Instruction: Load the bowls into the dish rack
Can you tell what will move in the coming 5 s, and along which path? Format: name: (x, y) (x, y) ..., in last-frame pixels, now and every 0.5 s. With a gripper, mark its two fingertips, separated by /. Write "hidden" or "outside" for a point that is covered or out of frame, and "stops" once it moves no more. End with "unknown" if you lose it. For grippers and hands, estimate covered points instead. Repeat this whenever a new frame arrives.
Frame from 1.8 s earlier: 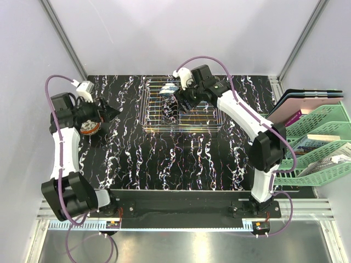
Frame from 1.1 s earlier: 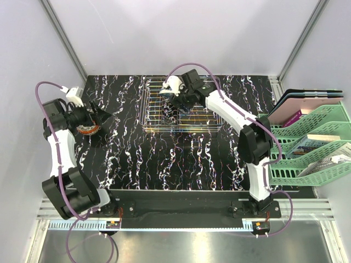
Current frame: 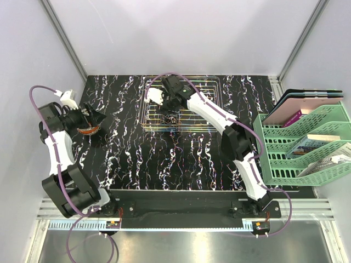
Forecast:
pink bowl with leaf-patterned interior: (88, 122) (88, 122) (88, 122) (88, 122) (88, 121) (88, 121) (88, 121) (90, 119) (92, 116) (93, 119) (93, 121)
robot's left gripper: (92, 117)/(105, 116) (92, 119)/(106, 117) (89, 121)/(102, 118) (80, 120)/(95, 115) (70, 113)/(87, 111) (74, 115)/(88, 115) (77, 114)/(87, 114) (79, 113)/(83, 114) (81, 113)/(81, 113) (81, 114)/(81, 114) (80, 116)/(82, 116)
robot's right gripper: (170, 113)/(172, 100) (170, 117)/(170, 100) (169, 112)/(171, 94) (174, 106)/(182, 89) (176, 120)/(185, 105) stops

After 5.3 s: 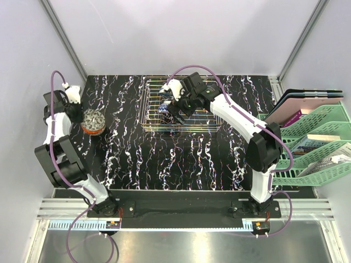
robot's left gripper: (78, 116)/(83, 117) (82, 121)/(85, 121) (84, 121)/(84, 121) (82, 120)/(83, 120) (82, 118)/(82, 119) (80, 118)/(84, 119) (82, 121)/(86, 121) stops

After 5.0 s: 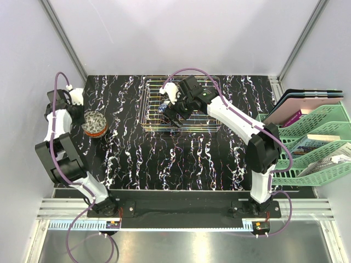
pink bowl with leaf-patterned interior: (94, 122) (92, 113) (120, 112) (148, 119) (153, 120) (153, 119) (153, 118) (153, 117) (151, 120) (151, 122) (164, 112)
robot's left gripper: (83, 121)/(83, 121) (80, 111)/(80, 111) (113, 105)/(113, 105) (145, 110)/(145, 110) (151, 110)/(151, 110) (152, 109)/(152, 109) (152, 108)/(152, 108) (152, 107)/(152, 107) (150, 103)/(154, 109) (148, 102)/(153, 108) (129, 100)/(135, 105)
robot's right gripper: (172, 125)/(181, 110) (170, 126)/(179, 112) (159, 122)/(164, 115) (160, 114)/(162, 115) (160, 114)/(161, 117) (161, 116)/(162, 119) (162, 115)/(162, 118) (162, 114)/(161, 117) (159, 117)/(159, 120) (159, 119)/(159, 121) (166, 113)/(169, 115)

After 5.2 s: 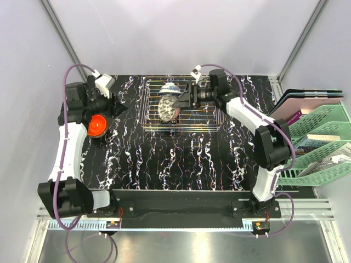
pink bowl with leaf-patterned interior: (169, 108) (193, 93) (208, 95) (207, 96) hidden hidden hidden hidden hidden hidden hidden
robot's left gripper: (121, 103)/(127, 107) (109, 110)/(116, 112) (103, 116)/(110, 118) (99, 117)/(105, 119) (97, 118)/(103, 120) (95, 121)/(101, 122) (94, 122)/(100, 123) stops
robot's right gripper: (173, 106)/(178, 108) (191, 95)/(202, 92) (204, 95)/(215, 89) (204, 96)/(214, 88) (201, 100)/(209, 90) (202, 97)/(208, 86) (203, 99)/(208, 88) (204, 103)/(210, 88) (203, 108)/(209, 93) (200, 106)/(207, 91) (203, 97)/(210, 82)

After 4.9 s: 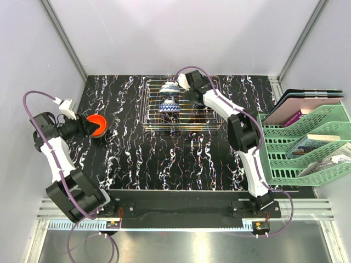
orange bowl: (95, 125) (95, 125) (95, 125) (95, 125) (95, 125) (95, 125) (95, 125) (99, 122) (100, 120) (112, 111) (141, 111)
robot's left gripper: (94, 124)/(99, 125) (94, 125)/(98, 126) (83, 129)/(89, 128) (74, 125)/(85, 124) (79, 118)/(93, 119) (87, 116)/(93, 117) (88, 117)/(91, 118) (90, 119)/(90, 119) (89, 115)/(89, 115) (105, 105)/(105, 105) (137, 102)/(137, 102)
robot's right gripper: (202, 97)/(209, 83) (204, 95)/(211, 80) (198, 95)/(210, 81) (193, 101)/(206, 89) (193, 104)/(206, 92) (193, 104)/(206, 92) (192, 104)/(205, 92) (192, 105)/(205, 93) (188, 107)/(201, 94) (170, 107)/(180, 98) (159, 115)/(163, 117)

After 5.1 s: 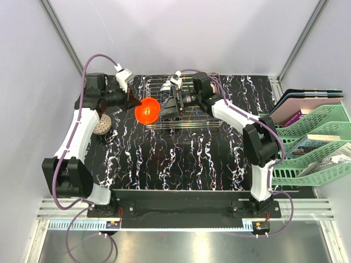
pink bowl with leaf-patterned interior: hidden hidden hidden hidden hidden hidden hidden (206, 96) hidden hidden (206, 89)
orange bowl: (148, 111) (151, 111) (153, 111) (154, 112) (154, 113) (155, 115) (170, 106) (188, 98) (201, 99) (196, 102) (194, 104)
robot's left gripper: (141, 102)/(141, 102) (145, 102)/(145, 102) (147, 102)/(147, 102) (148, 103)/(148, 103) (148, 102)/(148, 102) (143, 98)/(152, 107) (114, 105)/(128, 110) (97, 114)/(112, 117) (94, 119)/(109, 120) stops
robot's right gripper: (158, 114)/(162, 118) (159, 110)/(161, 114) (160, 111)/(162, 115) (160, 108)/(161, 113) (161, 109)/(161, 114) (161, 112)/(162, 117) (167, 107)/(174, 107) (188, 98)/(199, 92) (197, 100)/(207, 92) (193, 105)/(200, 95) (194, 106)/(200, 95)

